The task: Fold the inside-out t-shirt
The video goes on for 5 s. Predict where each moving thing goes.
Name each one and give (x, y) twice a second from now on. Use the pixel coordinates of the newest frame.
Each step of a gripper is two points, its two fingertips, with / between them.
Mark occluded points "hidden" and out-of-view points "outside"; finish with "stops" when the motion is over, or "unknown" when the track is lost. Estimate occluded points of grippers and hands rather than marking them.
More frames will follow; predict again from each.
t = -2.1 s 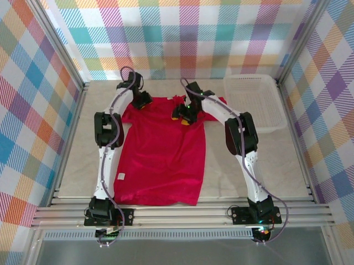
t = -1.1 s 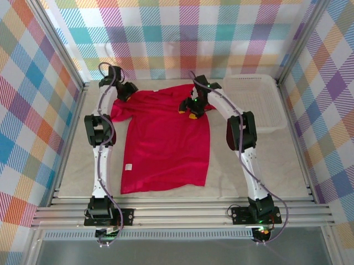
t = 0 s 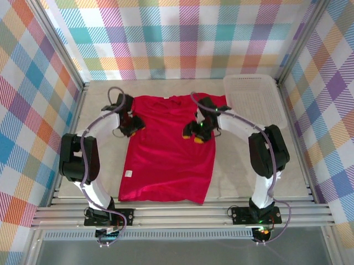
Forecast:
red t-shirt: (171, 145) (171, 145) (170, 133) stops
robot's left gripper: (135, 133)/(142, 128) (145, 123)/(151, 119) (140, 103)/(146, 99) (132, 125)/(139, 121) (125, 152)/(133, 147) (127, 151)/(134, 147) (128, 151)/(135, 147) (146, 149)/(155, 149) (152, 150)/(161, 151) (149, 150)/(158, 151) (141, 148)/(150, 148)
robot's right gripper: (186, 137)/(195, 140) (182, 118)/(190, 121) (185, 99)/(192, 104) (175, 131)/(183, 132) (189, 174)/(197, 172) (188, 178)/(195, 176) (192, 174)/(192, 174) (193, 163)/(193, 163) (193, 165)/(196, 165) (189, 178)/(197, 175) (177, 175)/(187, 170)

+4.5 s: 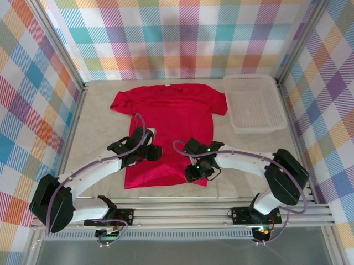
red t-shirt: (170, 131) (170, 131) (170, 131) (171, 129) (171, 129) (172, 127) (176, 122) (176, 120) (176, 121) (176, 122) (177, 124)
robot's left gripper: (150, 150)/(159, 152) (141, 148)/(150, 148) (141, 150)/(151, 150) (163, 153)/(175, 161) (167, 156)/(179, 166) (169, 143)/(169, 143) (187, 139)/(187, 139) (175, 117)/(175, 117) (173, 130)/(173, 130) (166, 125)/(166, 125) (158, 120)/(158, 120)
robot's right gripper: (190, 178)/(198, 176) (178, 175)/(188, 170) (184, 170)/(184, 170) (185, 154)/(185, 154) (186, 153)/(186, 153) (200, 144)/(200, 144) (210, 119)/(210, 119) (219, 102)/(219, 102) (197, 146)/(197, 146) (172, 153)/(183, 153) (190, 151)/(190, 151)

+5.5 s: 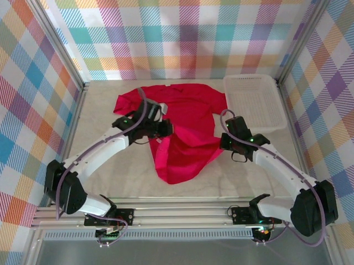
red t-shirt: (179, 127) (179, 128) (179, 128) (178, 123) (185, 111) (185, 111) (185, 111) (184, 114) stops
robot's left gripper: (171, 130)/(171, 130) (183, 131)/(183, 131) (184, 124)/(184, 124) (181, 116)/(181, 116) (183, 112)/(183, 112) (186, 114)/(186, 114) (180, 109)/(180, 109) (182, 117)/(182, 117) (184, 118)/(184, 118) (188, 111)/(188, 111) (188, 96)/(188, 96)
robot's right gripper: (226, 141)/(226, 141) (215, 145)/(225, 147) (188, 156)/(188, 156) (191, 116)/(193, 117) (210, 113)/(212, 114) (186, 129)/(188, 130) (189, 105)/(192, 107) (208, 101)/(211, 103) (200, 112)/(207, 116) (192, 130)/(193, 130) (171, 95)/(177, 98)

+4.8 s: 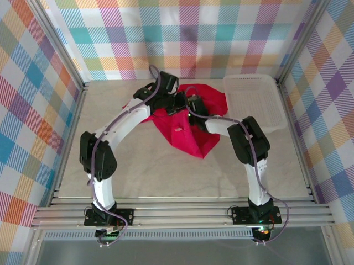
red t-shirt: (185, 115) (182, 116) (180, 117) (190, 113) (181, 103) (186, 117) (188, 121) (188, 121) (181, 121) (164, 126) (163, 118)
robot's left gripper: (188, 106)/(188, 106) (184, 83)/(184, 83) (171, 88)/(171, 88) (153, 103)/(153, 103) (151, 129)/(151, 129) (141, 116)/(148, 113) (172, 114)/(185, 113) (184, 107)/(193, 105) (176, 99)/(176, 99) (168, 108)/(168, 108) (166, 104)/(166, 104)
robot's right gripper: (177, 113)/(179, 114) (167, 97)/(176, 104) (167, 110)/(167, 110) (180, 93)/(180, 93) (189, 59)/(189, 59) (193, 80)/(193, 80) (190, 85)/(190, 85) (191, 89)/(191, 89) (189, 86)/(193, 91) (189, 131)/(199, 139) (169, 129)/(177, 137)

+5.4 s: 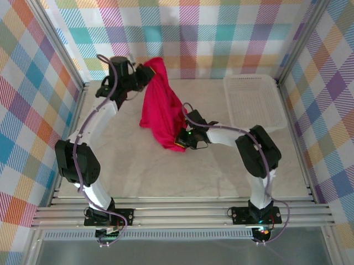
red t-shirt: (163, 112) (163, 113) (162, 122) (160, 122) (166, 124) (177, 128) (179, 131) (179, 133) (179, 130) (180, 127) (179, 134)
robot's left gripper: (153, 73)/(153, 73) (149, 82)/(149, 82) (152, 92)/(152, 92) (152, 100)/(152, 100) (174, 80)/(174, 80) (158, 117)/(158, 117) (154, 136)/(154, 136) (153, 136)/(153, 136) (146, 122)/(146, 122) (149, 117)/(149, 117) (142, 136)/(148, 132)
robot's right gripper: (177, 143)/(177, 143) (187, 151)/(196, 153) (166, 112)/(179, 113) (157, 103)/(157, 103) (195, 94)/(195, 94) (167, 151)/(172, 151) (170, 116)/(181, 117) (168, 121)/(174, 121) (194, 89)/(194, 89) (196, 88)/(196, 88) (191, 119)/(191, 119)

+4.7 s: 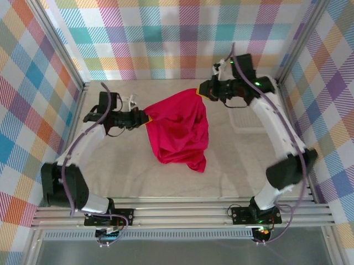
red t-shirt: (180, 128) (179, 138) (178, 142) (178, 142) (169, 141) (171, 148) (171, 148) (171, 148) (171, 145) stops
robot's left gripper: (151, 119)/(151, 119) (141, 127)/(149, 123) (166, 132)/(175, 129) (172, 128)/(172, 128) (130, 112)/(130, 112) (140, 122)/(147, 118) (165, 141)/(172, 139) (171, 143)/(176, 141) (169, 117)/(169, 117) stops
robot's right gripper: (198, 93)/(198, 93) (185, 115)/(189, 117) (201, 118)/(207, 122) (193, 126)/(201, 130) (200, 142)/(200, 142) (193, 142)/(201, 144) (191, 136)/(197, 137) (192, 136)/(197, 138) (199, 134)/(199, 134) (186, 122)/(194, 125) (178, 129)/(178, 129)

